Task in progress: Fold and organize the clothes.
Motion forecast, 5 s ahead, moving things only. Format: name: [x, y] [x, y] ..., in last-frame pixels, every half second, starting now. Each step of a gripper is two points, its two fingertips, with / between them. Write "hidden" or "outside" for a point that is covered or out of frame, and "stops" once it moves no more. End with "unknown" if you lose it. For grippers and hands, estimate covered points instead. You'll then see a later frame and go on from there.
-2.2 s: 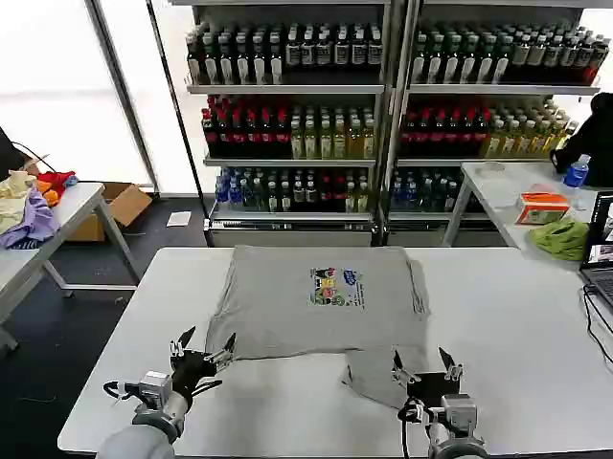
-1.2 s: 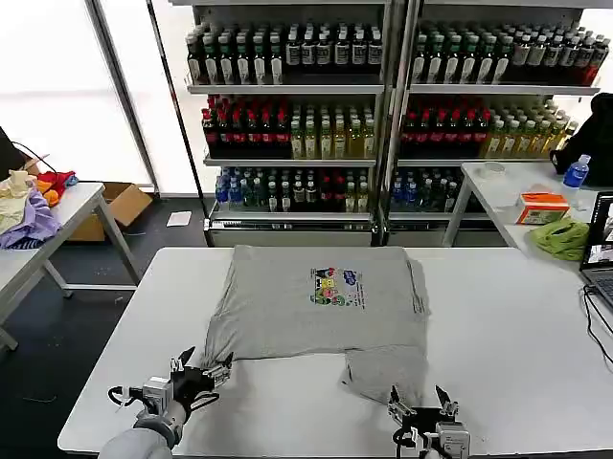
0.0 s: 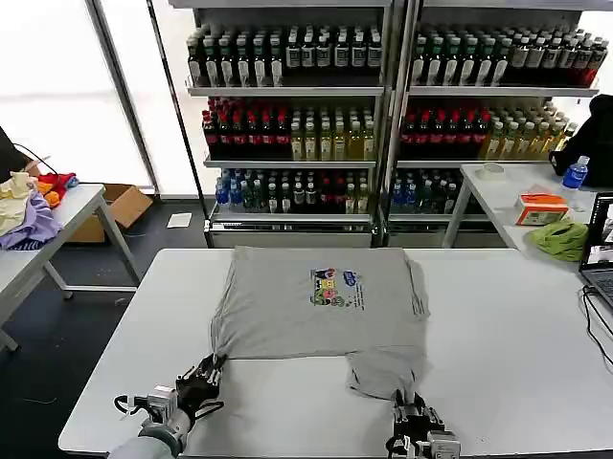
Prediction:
gray printed shirt: [326, 308] [325, 310] [323, 301] [322, 293] [321, 285] stops
robot's left gripper: [220, 363]/[220, 363] [222, 366]/[222, 366] [221, 343]/[221, 343] [225, 310]/[225, 310] [230, 285]/[230, 285] [216, 277]/[244, 278] [214, 279]/[241, 279] [205, 287]/[234, 288] [204, 294]/[233, 296] [204, 298]/[232, 300] [217, 307]/[217, 307]
robot's right gripper: [405, 396]/[405, 396] [407, 385]/[407, 385] [409, 338]/[409, 338] [404, 294]/[404, 294] [398, 266]/[398, 266] [376, 261]/[406, 256] [378, 265]/[408, 262] [399, 280]/[431, 279] [406, 293]/[438, 294] [406, 299]/[437, 301] [418, 309]/[418, 309]

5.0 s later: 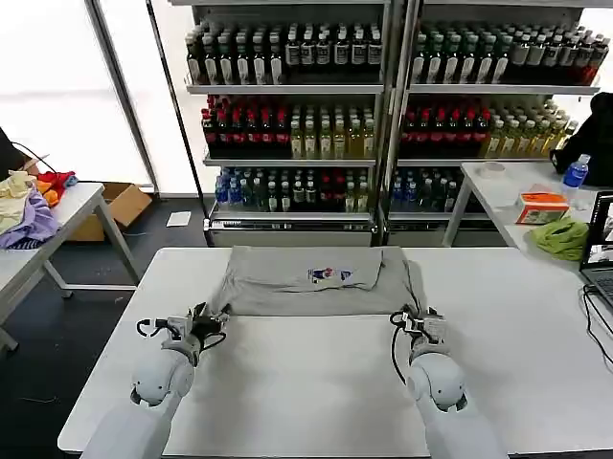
gray printed shirt: [321, 281] [319, 284] [321, 296] [324, 314] [332, 349] [334, 367] stops
robot's left gripper: [217, 307]/[217, 307] [219, 314]/[219, 314] [214, 317]/[214, 317] [214, 338]/[214, 338] [206, 397]/[207, 397] [185, 413]/[224, 417] [185, 356]/[223, 362] [195, 293]/[228, 300] [211, 278]/[239, 284] [221, 287]/[247, 293] [216, 292]/[242, 298]
robot's right gripper: [418, 309]/[418, 309] [415, 320]/[415, 320] [420, 317]/[420, 317] [438, 348]/[438, 348] [442, 403]/[483, 404] [453, 411]/[497, 414] [455, 328]/[497, 331] [424, 263]/[459, 259] [404, 245]/[434, 241] [389, 259]/[416, 256] [380, 268]/[406, 265]

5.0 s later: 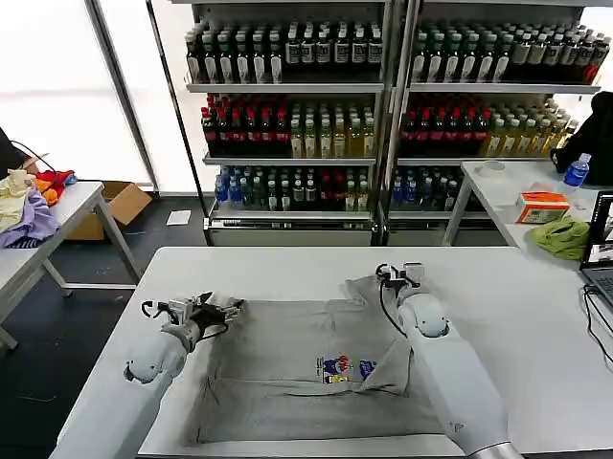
gray printed shirt: [333, 367] [333, 367] [333, 368] [332, 369] [331, 369] [329, 371] [329, 380] [329, 389] stops
robot's left gripper: [216, 292]/[242, 298] [229, 297]/[231, 298] [235, 303]/[235, 303] [236, 303]/[236, 303] [232, 292]/[232, 292] [228, 293]/[228, 293] [229, 314]/[229, 314] [229, 339]/[229, 339] [227, 350]/[227, 350] [209, 353]/[239, 364] [202, 342]/[233, 352]
robot's right gripper: [380, 268]/[406, 265] [383, 274]/[397, 273] [391, 283]/[391, 283] [393, 282]/[393, 282] [392, 265]/[392, 265] [397, 274]/[397, 274] [415, 309]/[415, 309] [426, 355]/[426, 355] [435, 367]/[435, 367] [415, 376]/[451, 377] [433, 360]/[471, 362]

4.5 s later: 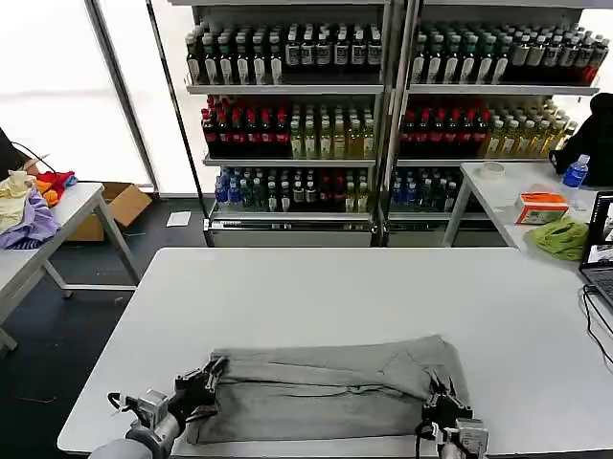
gray printed shirt: [329, 392] [329, 392] [329, 392] [329, 392] [330, 392] [298, 387] [247, 379] [199, 371] [220, 374] [234, 376] [239, 376]
robot's left gripper: [209, 353]/[239, 364] [202, 342]/[233, 352] [200, 352]/[232, 356] [213, 362]/[229, 363] [223, 372]/[223, 372] [209, 366]/[209, 366] [89, 329]/[89, 329] [115, 317]/[115, 317] [193, 339]/[193, 339] [241, 345]/[241, 345] [272, 346]/[272, 346]
robot's right gripper: [415, 376]/[451, 377] [433, 360]/[471, 362] [444, 338]/[485, 340] [448, 327]/[490, 330] [454, 321]/[496, 325] [451, 317]/[492, 320] [446, 312]/[487, 315] [457, 315]/[500, 319] [465, 327]/[508, 333] [461, 332]/[503, 339] [455, 336]/[497, 343]

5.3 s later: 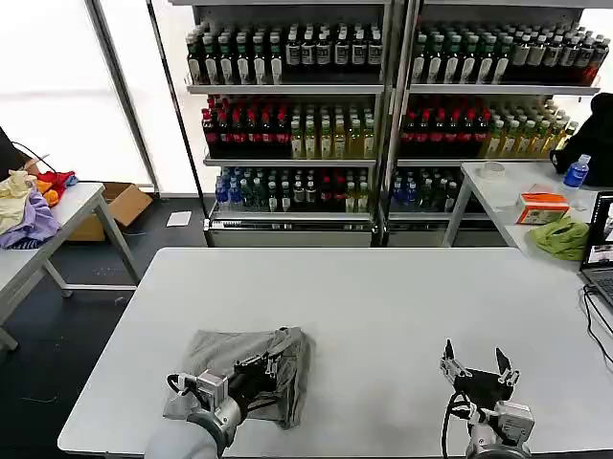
gray printed shirt: [241, 377] [244, 377] [244, 377] [244, 377] [244, 377] [244, 377] [244, 377] [245, 377] [245, 377] [203, 361] [125, 332]
robot's left gripper: [282, 346]/[282, 346] [275, 339]/[303, 347] [286, 346]/[318, 353] [248, 323]/[279, 323] [186, 331]/[217, 328] [181, 349]/[211, 347] [185, 360]/[214, 358] [203, 365]/[203, 365] [208, 363]/[208, 363] [168, 338]/[168, 338] [83, 301]/[83, 301]
robot's right gripper: [451, 338]/[493, 345] [446, 338]/[486, 344] [439, 337]/[479, 342] [421, 330]/[459, 332] [418, 325]/[455, 326] [416, 325]/[453, 326] [417, 326]/[455, 327] [419, 324]/[457, 325] [422, 322]/[460, 323] [416, 318]/[453, 319] [418, 316]/[455, 318]

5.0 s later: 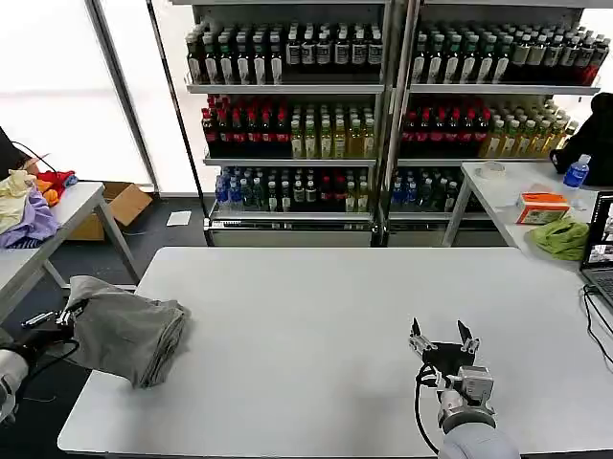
gray printed shirt: [125, 332] [117, 325] [146, 327] [205, 343] [233, 346] [261, 356] [271, 360] stops
robot's left gripper: [83, 301]/[83, 301] [86, 291]/[86, 291] [154, 298]/[154, 298] [249, 319]/[249, 319] [256, 315]/[287, 325] [264, 307]/[295, 314] [213, 304]/[247, 313] [178, 325]/[214, 338] [177, 348]/[212, 361] [186, 370]/[218, 385] [193, 378]/[224, 393]
robot's right gripper: [418, 316]/[455, 318] [419, 323]/[456, 325] [425, 329]/[463, 331] [422, 335]/[460, 337] [409, 334]/[446, 335] [390, 329]/[425, 329] [358, 331]/[390, 334] [341, 344]/[371, 349] [323, 350]/[353, 354] [313, 347]/[343, 350] [311, 348]/[333, 351]

